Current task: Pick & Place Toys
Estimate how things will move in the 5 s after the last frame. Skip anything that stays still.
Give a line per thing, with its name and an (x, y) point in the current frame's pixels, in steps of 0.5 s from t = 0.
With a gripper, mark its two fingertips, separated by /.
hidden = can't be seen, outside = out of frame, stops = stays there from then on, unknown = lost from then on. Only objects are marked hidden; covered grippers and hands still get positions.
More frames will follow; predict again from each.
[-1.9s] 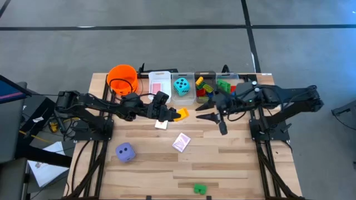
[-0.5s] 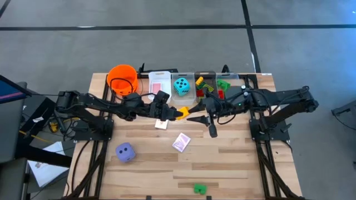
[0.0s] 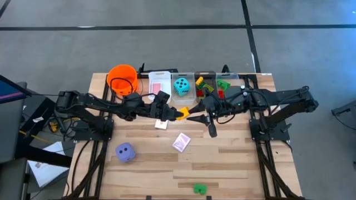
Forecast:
yellow toy block: (182, 113) (187, 108) (213, 92) (231, 83) (235, 83) (234, 84) (234, 86) hidden (234, 87) stops
robot's left gripper: (186, 115)/(184, 114) (187, 112)/(184, 111) (186, 104)/(183, 103) (187, 95)/(184, 94) (186, 92)/(184, 91) (186, 92)/(184, 91) (186, 91)/(184, 91) (187, 93)/(185, 92) (187, 107)/(184, 110) (187, 122)/(184, 128) (186, 138)/(181, 151)
robot's right gripper: (187, 119)/(186, 114) (188, 113)/(188, 113) (212, 97)/(212, 97) (242, 81)/(242, 81) (231, 86)/(231, 86) (233, 85)/(233, 85) (231, 83)/(232, 83) (225, 85)/(230, 83) (216, 101)/(218, 99) (204, 117)/(204, 114) (206, 134)/(206, 131)

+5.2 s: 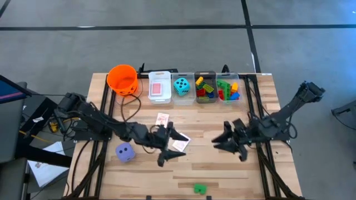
green toy block: (200, 189) (200, 189) (200, 189) (200, 189) (200, 189) (200, 189) (200, 189) (200, 189) (205, 174) (199, 152) (197, 151)
robot's left gripper: (188, 142)/(185, 155) (207, 163)/(205, 178) (204, 175)/(201, 188) (200, 184)/(196, 199) (200, 180)/(197, 195) (199, 182)/(196, 197) (200, 180)/(198, 195) (198, 184)/(196, 195) (201, 175)/(201, 180) (205, 152)/(205, 154) (191, 134)/(191, 136)
robot's right gripper: (214, 146)/(212, 141) (230, 161)/(227, 155) (221, 168)/(219, 162) (216, 174)/(214, 167) (214, 172)/(213, 166) (212, 169)/(212, 163) (210, 166)/(210, 159) (209, 164)/(209, 158) (208, 162)/(208, 156) (204, 150)/(204, 145) (202, 123)/(204, 118)

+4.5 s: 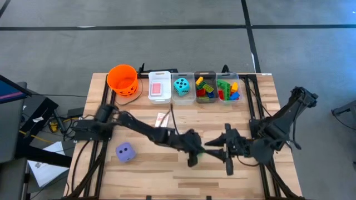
robot's left gripper: (205, 152)/(205, 154) (191, 134)/(191, 136) (186, 132)/(186, 141) (191, 133)/(187, 141) (194, 135)/(190, 143) (200, 136)/(196, 144) (197, 144)/(192, 151) (196, 145)/(192, 152) (196, 149)/(191, 156) (196, 152)/(192, 158) (195, 153)/(193, 156)
robot's right gripper: (204, 150)/(204, 145) (202, 123)/(204, 118) (199, 114)/(201, 109) (200, 104)/(202, 101) (203, 105)/(206, 104) (203, 107)/(207, 106) (204, 109)/(207, 108) (204, 112)/(207, 111) stops

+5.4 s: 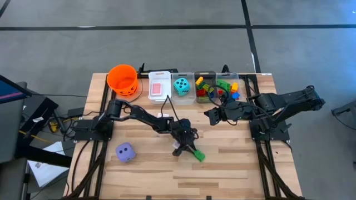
green toy block: (199, 156) (201, 162) (200, 168) (198, 173) (198, 174) (198, 174) (198, 174) (198, 174) (199, 168) (195, 149) (193, 133)
robot's left gripper: (195, 152)/(194, 154) (198, 145)/(197, 146) (199, 137)/(198, 139) (196, 157)/(190, 166) (210, 164)/(207, 174) (201, 169)/(199, 179) (200, 169)/(198, 180) (196, 171)/(194, 181) (194, 171)/(193, 177) (199, 144)/(198, 151) (193, 131)/(191, 136)
robot's right gripper: (204, 113)/(208, 111) (204, 113)/(207, 111) (204, 113)/(208, 111) (204, 118)/(207, 115) (209, 131)/(211, 127) (215, 137)/(216, 133) (215, 137)/(217, 133) (215, 137)/(217, 133) (215, 137)/(216, 133) (212, 130)/(212, 124) (213, 130)/(212, 121)

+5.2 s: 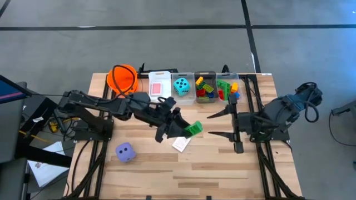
green toy block: (194, 129) (195, 129) (200, 130) (200, 131) (205, 124) (211, 117) (225, 104) (236, 89) (233, 88) (230, 92) (229, 96)
robot's left gripper: (194, 130)/(192, 134) (196, 129)/(194, 133) (202, 129)/(200, 132) (202, 129)/(200, 133) (202, 129)/(199, 133) (200, 121)/(198, 125) (192, 108)/(189, 113) (191, 109)/(188, 114) (191, 85)/(193, 91) (186, 72)/(190, 75) (185, 76)/(189, 79)
robot's right gripper: (209, 132)/(207, 119) (207, 137)/(205, 118) (201, 142)/(198, 124) (201, 143)/(198, 125) (200, 137)/(199, 128) (203, 127)/(203, 119) (221, 105)/(225, 99) (237, 87)/(241, 84) (231, 85)/(235, 83) (229, 76)/(235, 73) (219, 84)/(222, 81)

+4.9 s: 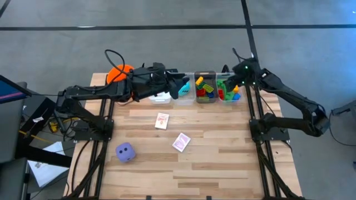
purple card box: (181, 142) (181, 142) (181, 142) (181, 142) (181, 142) (181, 142) (181, 142) (181, 142) (186, 143) (191, 143) (192, 144)
robot's left gripper: (185, 74)/(189, 78) (185, 87)/(189, 91) (190, 118)/(190, 128) (193, 140)/(196, 152) (178, 145)/(185, 153) (175, 143)/(184, 151) (178, 143)/(188, 152) (172, 143)/(182, 152) (175, 144)/(185, 152) (186, 145)/(196, 152) (207, 143)/(212, 148)
robot's right gripper: (223, 82)/(228, 78) (210, 97)/(210, 92) (207, 102)/(206, 98) (212, 109)/(210, 103) (214, 118)/(211, 111) stops

